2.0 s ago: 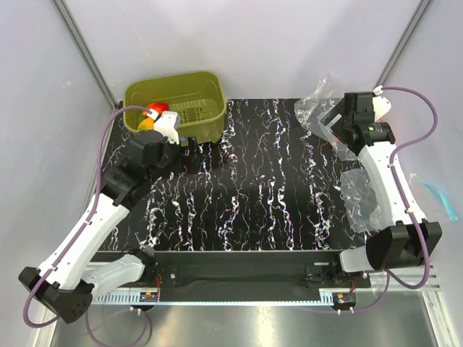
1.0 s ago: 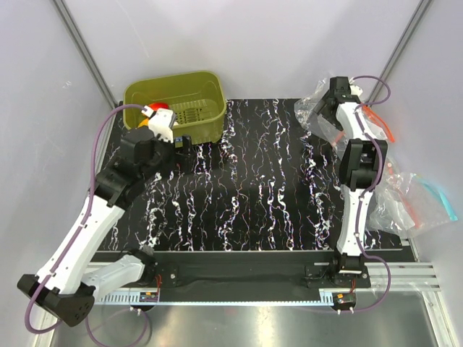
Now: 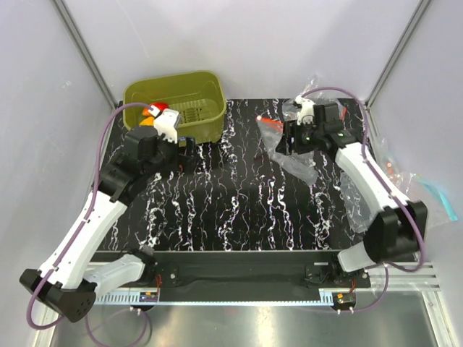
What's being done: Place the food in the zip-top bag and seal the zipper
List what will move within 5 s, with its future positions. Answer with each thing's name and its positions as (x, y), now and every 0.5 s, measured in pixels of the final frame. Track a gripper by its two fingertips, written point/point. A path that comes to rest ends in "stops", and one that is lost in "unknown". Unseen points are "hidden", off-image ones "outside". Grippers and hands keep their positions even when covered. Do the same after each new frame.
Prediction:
clear zip-top bag with orange zipper: (290, 147) (284, 163) (284, 163) (284, 164) (273, 169) (274, 192) (274, 192) (274, 192) (274, 192) (277, 188) (284, 178)
robot's left gripper: (174, 149)/(200, 157) (186, 147)/(211, 153) (203, 137)/(225, 145) (204, 139)/(226, 147) (201, 144)/(223, 151) (199, 150)/(221, 157) (174, 149)/(200, 153) (154, 154)/(182, 158) (157, 153)/(185, 160) (156, 154)/(185, 161) (165, 148)/(193, 156)
robot's right gripper: (277, 150)/(290, 147) (281, 161)/(299, 162) (295, 173)/(315, 186) (305, 170)/(321, 187) (305, 171)/(305, 171) (300, 149)/(322, 150) (252, 161)/(269, 159) (242, 180)/(261, 178) (234, 184)/(252, 181) (250, 185)/(251, 184) (264, 168)/(264, 168)

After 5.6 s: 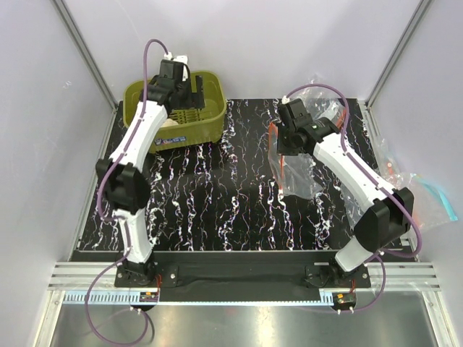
clear zip-top bag with orange zipper: (294, 165) (295, 166) (296, 167) (297, 168) (297, 168) (296, 167) (288, 159) (282, 158) (286, 160) (300, 161) (292, 164)
olive green plastic basket: (176, 110) (180, 125) (184, 142) (187, 156) stops
red-orange toy mango: hidden hidden hidden (196, 151) (197, 151) (197, 146) (210, 120) (251, 122) (273, 137) (268, 154) (273, 162)
toy cauliflower: (166, 125) (169, 140) (172, 156) (174, 170) stops
robot's left gripper: (177, 105)/(201, 103) (191, 155)/(198, 154) (182, 140)/(204, 137) (177, 142)/(200, 140) (188, 151)/(210, 149) (190, 153)/(203, 152) (201, 119)/(214, 120) (266, 138)/(275, 142) (265, 150)/(274, 151) (261, 159)/(271, 159) (261, 158)/(272, 158)

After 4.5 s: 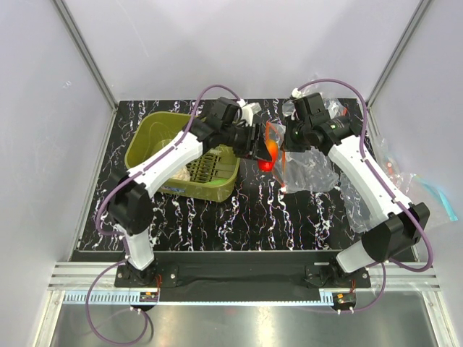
clear zip-top bag with orange zipper: (301, 161) (291, 164) (282, 168) (288, 167) (290, 166) (289, 167) (288, 166) (285, 165) (273, 159) (276, 164) (281, 168)
red-orange toy mango: (268, 155) (274, 162) (279, 172) (291, 177) (292, 177) (292, 178) (290, 178) (287, 177) (271, 175) (274, 178) (283, 179)
orange and green toy papaya: hidden hidden hidden (155, 164) (155, 164) (155, 164) (163, 155) (183, 133) (245, 125) (265, 128) (274, 142)
robot's left gripper: (261, 159)/(271, 159) (261, 158)/(272, 158) (256, 152)/(275, 151) (181, 131)/(204, 125) (138, 153)/(164, 151) (144, 161)/(166, 162) (150, 160)/(163, 161) (173, 129)/(187, 128) (240, 120)/(250, 122) (265, 113)/(274, 114) (267, 137)/(277, 137)

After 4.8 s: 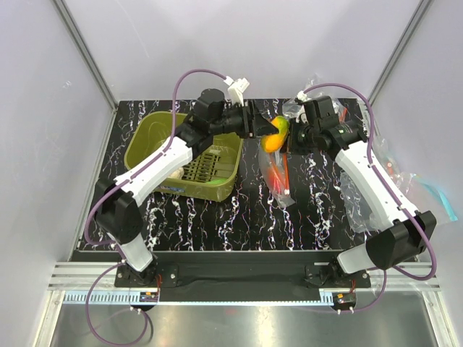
clear zip-top bag with orange zipper: (277, 167) (283, 170) (286, 174) (285, 174) (286, 171) (288, 171) (289, 171) (289, 171) (286, 169) stops
red-orange toy mango: (276, 179) (287, 178) (294, 177) (296, 185) stops
orange and green toy papaya: (276, 134) (273, 151) (271, 165) (283, 172) stops
toy cauliflower: (168, 169) hidden hidden (168, 169) (168, 169) (168, 169) (164, 167) (172, 146) (205, 115) (255, 118) (266, 133)
robot's left gripper: (269, 130)/(278, 130) (263, 153)/(274, 152) (265, 160)/(277, 159) (251, 151)/(273, 147) (176, 127)/(202, 118) (160, 164)/(185, 166) (150, 173)/(173, 178) (165, 151)/(180, 152) (205, 120)/(218, 116) (251, 126)/(262, 119) (263, 140)/(274, 133)

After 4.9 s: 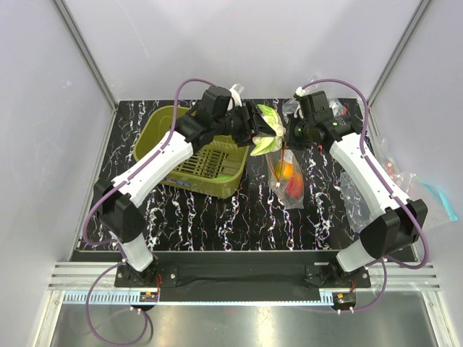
olive green plastic basket: (194, 152) (194, 152) (194, 152) (194, 152) (194, 152) (194, 152) (194, 152) (196, 151) (204, 155) (203, 153) (196, 154)
red-orange toy mango: (294, 184) (298, 181) (301, 180) stops
orange and green toy papaya: (284, 171) (285, 168) (287, 167) (288, 164) stops
toy cauliflower: (267, 131) (263, 147) (274, 164) (279, 174) (282, 176) stops
green toy cucumber: (221, 180) (221, 180) (221, 180) (221, 180) (221, 180) (221, 180) (221, 180) (221, 181) (219, 190) (213, 196) (199, 196)
robot's left gripper: (263, 140)/(274, 133) (259, 157)/(271, 151) (267, 163)/(286, 156) (251, 150)/(274, 144) (181, 150)/(206, 137) (170, 170)/(190, 149) (169, 184)/(186, 166) (178, 182)/(181, 178) (179, 178)/(180, 176) (174, 175)/(175, 174) (162, 171)/(164, 170)
robot's right gripper: (282, 146)/(282, 146) (284, 145)/(284, 145) (285, 143)/(285, 143) (289, 148)/(289, 148) (292, 147)/(292, 147) (292, 150)/(292, 150) stops

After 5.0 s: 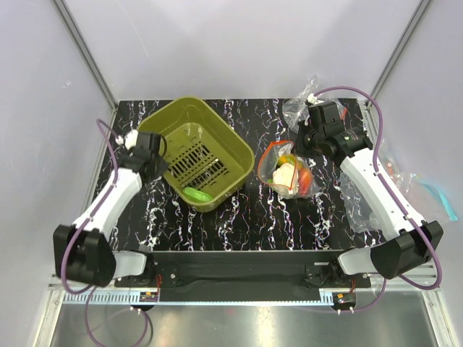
clear zip-top bag with orange zipper: (288, 170) (288, 170) (288, 170) (288, 170) (288, 170) (289, 171) (289, 171) (289, 171) (288, 170) (287, 170) (281, 177)
red-orange toy mango: (305, 181) (305, 181) (305, 181) (305, 181) (305, 181) (305, 181) (305, 181) (305, 181) (305, 181) (305, 181) (297, 192)
green toy cucumber: (198, 196) (177, 190) (166, 181) (168, 177) (167, 178) (167, 178) (170, 178) (174, 177) (192, 151) (247, 133) (281, 150)
robot's left gripper: (160, 169)/(162, 168) (153, 155)/(154, 154) (157, 131)/(164, 132) (151, 122)/(169, 123) (147, 135)/(170, 133) (161, 170)/(183, 169) (163, 179)/(184, 177) (169, 178)/(179, 177) (184, 141)/(195, 140) (245, 132)/(255, 133) (280, 153)/(289, 155)

